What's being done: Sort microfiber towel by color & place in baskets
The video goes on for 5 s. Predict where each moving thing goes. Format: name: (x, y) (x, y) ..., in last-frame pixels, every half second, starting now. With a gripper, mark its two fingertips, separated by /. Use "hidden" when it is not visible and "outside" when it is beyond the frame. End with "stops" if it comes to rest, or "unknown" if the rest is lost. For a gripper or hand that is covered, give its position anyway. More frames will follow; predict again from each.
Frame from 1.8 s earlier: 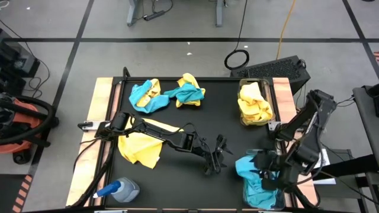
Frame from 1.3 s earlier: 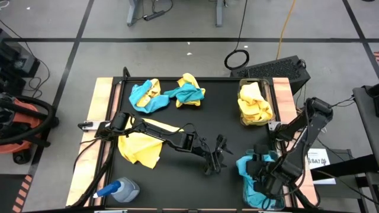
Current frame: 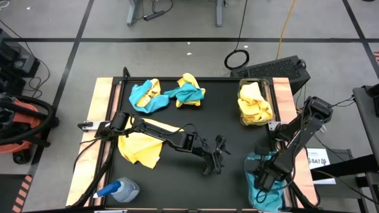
yellow microfiber towel: (145, 139) (145, 139) (145, 139) (145, 139) (145, 139) (145, 139) (145, 139) (146, 140) (150, 141) (166, 139) (184, 137)
robot's left gripper: (230, 154)/(223, 166) (227, 148)/(221, 159) (210, 138)/(204, 149) (168, 133)/(164, 145) (157, 132)/(154, 144) (148, 132)/(146, 144) (147, 135)/(146, 147) (145, 137)/(145, 149) (150, 146)/(149, 148) (159, 142)/(159, 142) (176, 134)/(176, 134)
robot's right gripper: (254, 169)/(254, 168) (257, 173)/(257, 166) (251, 170)/(251, 162) (243, 165)/(242, 156) (240, 168)/(239, 159) (239, 167)/(238, 158) (237, 166)/(237, 157) (235, 163)/(235, 154) (234, 165)/(234, 156) (229, 166)/(228, 157) (217, 160)/(216, 150)

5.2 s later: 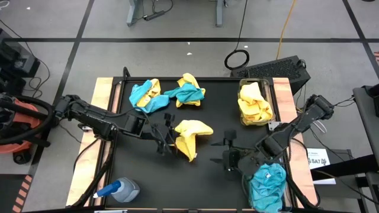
yellow microfiber towel: (191, 136) (191, 137) (190, 136) (197, 130) (211, 121) (225, 111) (238, 102) (250, 94) (250, 92) (252, 94) (253, 95)
robot's left gripper: (181, 134)/(181, 134) (190, 135)/(190, 135) (193, 141)/(193, 141) (193, 146)/(193, 146) (190, 143)/(189, 144) (190, 137)/(187, 148) (193, 147)/(189, 158) (197, 153)/(192, 163) (197, 157)/(192, 168) stops
robot's right gripper: (211, 157)/(211, 144) (196, 146)/(198, 132) (189, 140)/(192, 126) (184, 140)/(186, 131) (194, 134)/(194, 133) (221, 113)/(221, 113) (245, 99)/(245, 99) (256, 90)/(256, 90) (253, 91)/(253, 91) (251, 96)/(251, 96) (249, 99)/(249, 99)

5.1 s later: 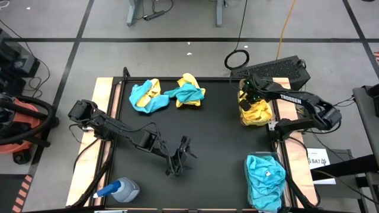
robot's left gripper: (197, 158)/(191, 168) (197, 158)/(191, 168) (197, 158)/(192, 168) (197, 158)/(192, 168) (196, 158)/(191, 168) (196, 158)/(191, 168) (196, 156)/(191, 166) (198, 141)/(196, 151) (197, 109)/(198, 120) (179, 98)/(181, 107) (163, 96)/(167, 104)
robot's right gripper: (249, 99)/(249, 98) (247, 97)/(253, 92) (248, 93)/(256, 87) (252, 91)/(253, 90) (250, 97)/(250, 97) (249, 101)/(249, 101) (247, 97)/(250, 95) (245, 96)/(249, 92) (239, 110)/(239, 105) (236, 119)/(236, 113) (233, 126)/(232, 119)

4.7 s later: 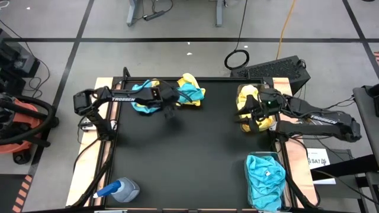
blue microfiber towel: (147, 98) (147, 98) (144, 98) (142, 94) (145, 93) (154, 101) (159, 112) (164, 123) (166, 131) (163, 135) (162, 136)
robot's left gripper: (169, 96)/(172, 105) (161, 97)/(164, 105) (155, 101)/(155, 102) (148, 86)/(148, 86) (140, 70)/(140, 70) (160, 89)/(160, 89) (179, 111)/(179, 111) (175, 116)/(175, 116) (166, 119)/(166, 119) (164, 124)/(164, 125) (162, 124)/(163, 134)
robot's right gripper: (234, 121)/(234, 115) (232, 129)/(232, 123) (230, 132)/(230, 125) (227, 136)/(227, 129) (221, 141)/(220, 133) (218, 143)/(217, 136) (217, 142)/(215, 135) (216, 142)/(215, 135) (215, 141)/(213, 134) (215, 143)/(213, 136) (216, 147)/(214, 140)

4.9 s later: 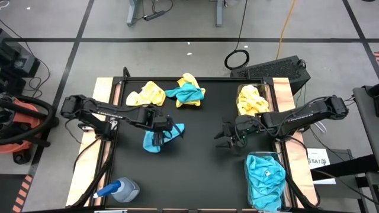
blue microfiber towel: (162, 135) (162, 136) (163, 137) (173, 140) (190, 143) (199, 145) (200, 149) (201, 152) (202, 152) (208, 149) (236, 157)
robot's left gripper: (164, 124)/(164, 133) (163, 128)/(164, 140) (162, 130)/(164, 141) (170, 135)/(170, 136) (193, 137)/(193, 137) (200, 141)/(200, 142) (204, 149)/(204, 150) (207, 157)/(207, 158) (210, 154)/(208, 157) (208, 143)/(203, 153) (201, 142)/(196, 152)
robot's right gripper: (216, 146)/(214, 139) (217, 149)/(215, 141) (217, 149)/(215, 141) (220, 158)/(218, 151) (218, 157)/(216, 147) (212, 151)/(210, 135) (202, 150)/(201, 134) (198, 154)/(196, 138) (197, 148)/(197, 144) (204, 146)/(204, 145) (233, 157)/(233, 156)

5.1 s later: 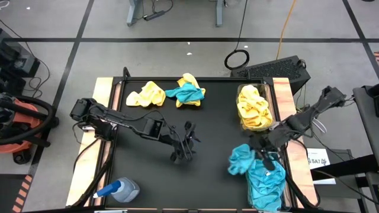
blue microfiber towel: (242, 159) (258, 162) (261, 168) (261, 172) (262, 172) (262, 170) (262, 168) stops
robot's left gripper: (200, 142)/(195, 152) (200, 142)/(195, 152) (199, 142)/(195, 152) (198, 142)/(194, 152) (198, 142)/(194, 152) (198, 142)/(194, 152) (205, 144)/(201, 155) (213, 148)/(209, 158) stops
robot's right gripper: (241, 160)/(240, 159) (262, 161)/(262, 160) (264, 167)/(263, 166) (261, 167)/(261, 165) (262, 170)/(262, 165) (264, 171)/(265, 162) (266, 171)/(266, 162) (268, 172)/(267, 163) (267, 162)/(267, 156) (261, 163)/(261, 162) (259, 175)/(259, 175)

